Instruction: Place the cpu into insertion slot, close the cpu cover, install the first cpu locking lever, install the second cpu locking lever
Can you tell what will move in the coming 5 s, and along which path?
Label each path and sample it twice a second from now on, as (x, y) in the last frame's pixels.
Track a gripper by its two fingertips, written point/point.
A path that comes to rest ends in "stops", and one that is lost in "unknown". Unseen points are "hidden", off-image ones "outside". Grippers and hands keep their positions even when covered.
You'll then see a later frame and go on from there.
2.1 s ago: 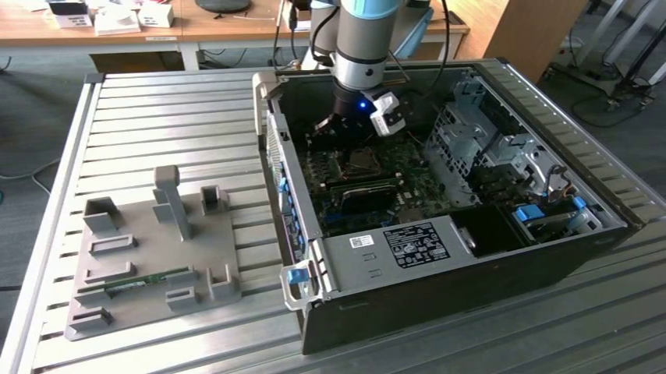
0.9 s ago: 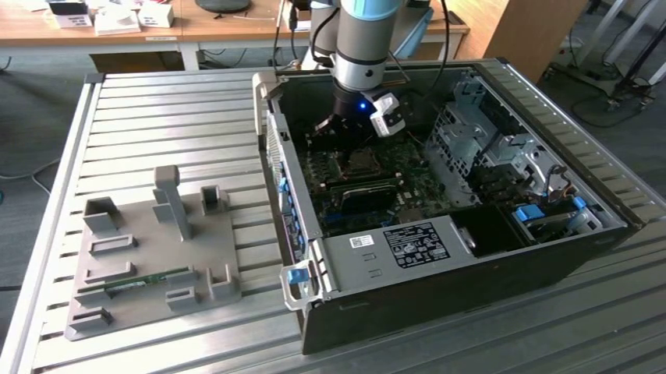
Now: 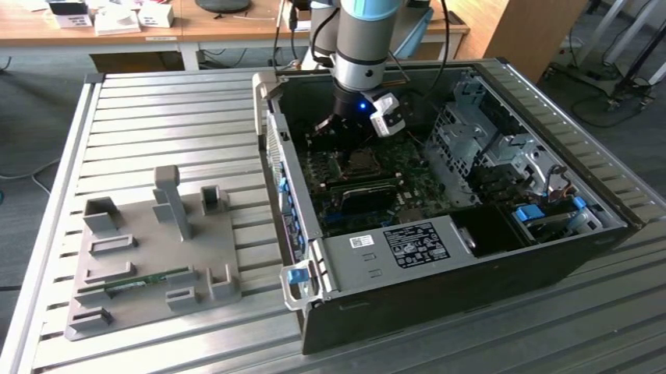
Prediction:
black robot gripper: (341, 170)/(347, 169) (342, 169)/(347, 168) (342, 167)/(347, 166) (342, 165)/(348, 164) (343, 162)/(348, 161) (343, 159)/(348, 158) (343, 156)/(349, 155) stops

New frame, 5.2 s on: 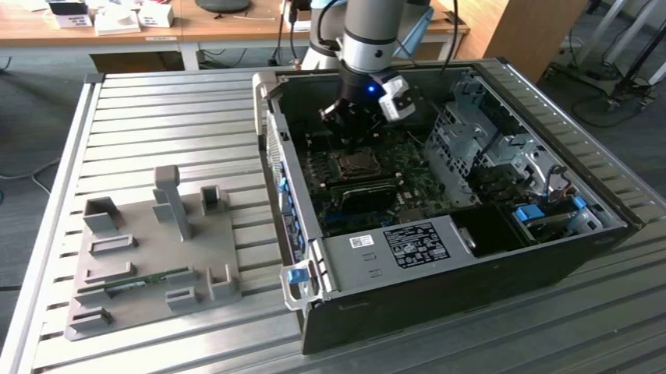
black robot gripper: (348, 155)/(353, 154) (348, 155)/(354, 154) (349, 155)/(354, 154) (351, 154)/(356, 153) (353, 154)/(358, 153) (356, 154)/(361, 153) (357, 152)/(362, 151) stops

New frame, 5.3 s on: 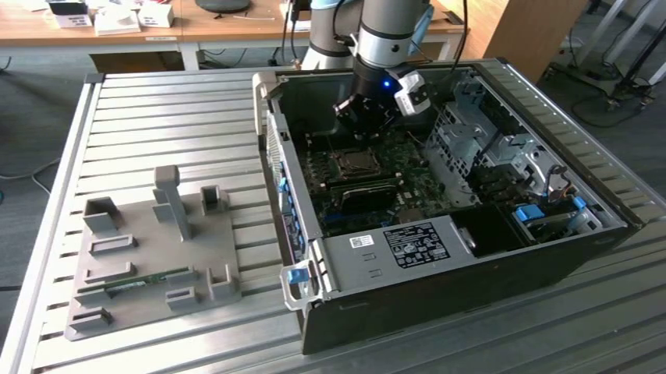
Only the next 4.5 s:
black robot gripper: (361, 151)/(366, 150) (362, 151)/(367, 150) (362, 152)/(367, 151) (362, 152)/(367, 151) (361, 151)/(367, 150) (360, 150)/(365, 149) (359, 150)/(364, 149) (358, 149)/(363, 148) (352, 149)/(357, 148) (344, 149)/(349, 148)

